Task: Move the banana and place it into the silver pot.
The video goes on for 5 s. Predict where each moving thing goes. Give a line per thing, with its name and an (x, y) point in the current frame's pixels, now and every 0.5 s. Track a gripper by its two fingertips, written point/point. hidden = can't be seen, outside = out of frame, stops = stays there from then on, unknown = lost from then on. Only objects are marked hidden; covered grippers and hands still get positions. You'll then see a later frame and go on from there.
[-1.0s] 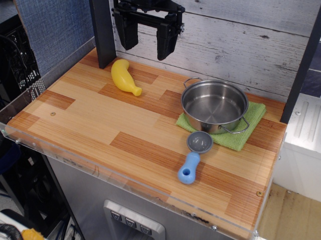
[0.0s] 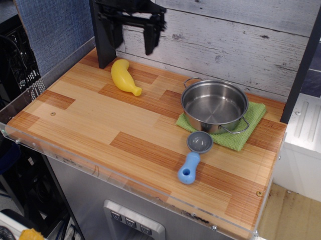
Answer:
yellow toy banana: (123, 79) (123, 79) (123, 79) (124, 77) (125, 76) (130, 69) (125, 44) (181, 44) (212, 94) (210, 95) (212, 97)
black robot gripper: (116, 48)/(149, 55) (91, 51)/(123, 56) (84, 64)/(115, 68) (96, 77)/(126, 80) (108, 89)/(137, 91) (115, 85)/(136, 87) (107, 61)/(131, 64) (159, 62)/(183, 68) (192, 109)/(216, 118) (192, 101)/(220, 108) (190, 97)/(224, 106)

